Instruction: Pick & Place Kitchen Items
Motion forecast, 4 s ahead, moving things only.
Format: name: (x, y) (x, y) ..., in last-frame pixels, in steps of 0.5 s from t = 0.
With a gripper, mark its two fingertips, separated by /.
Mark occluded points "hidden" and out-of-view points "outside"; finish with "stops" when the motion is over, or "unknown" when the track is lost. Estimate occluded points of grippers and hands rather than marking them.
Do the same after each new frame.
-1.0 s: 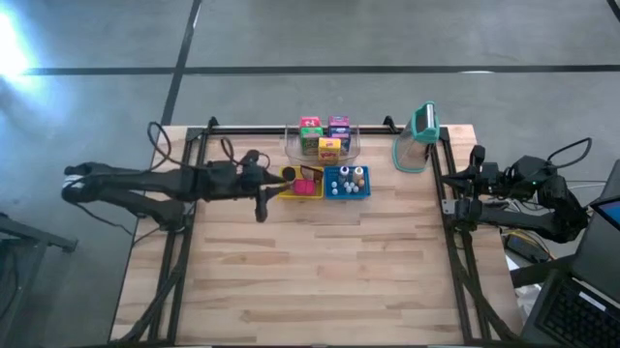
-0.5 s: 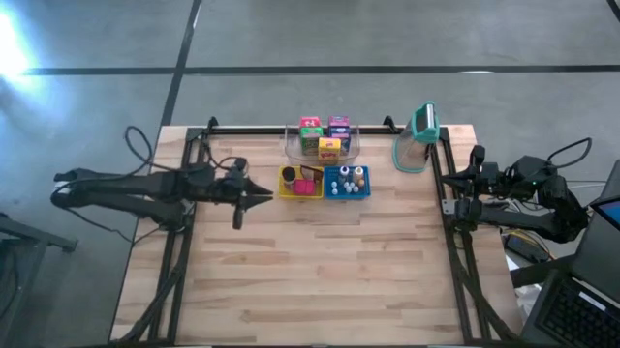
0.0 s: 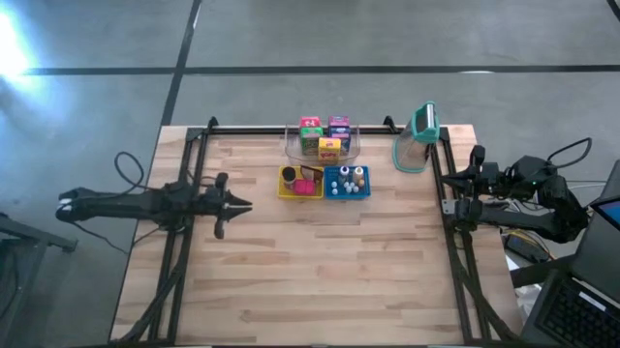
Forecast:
robot's right gripper: (437, 179)/(437, 179) (437, 179)/(437, 179) (437, 179)/(437, 179) (435, 161)/(435, 161) (397, 197)/(397, 197) stops

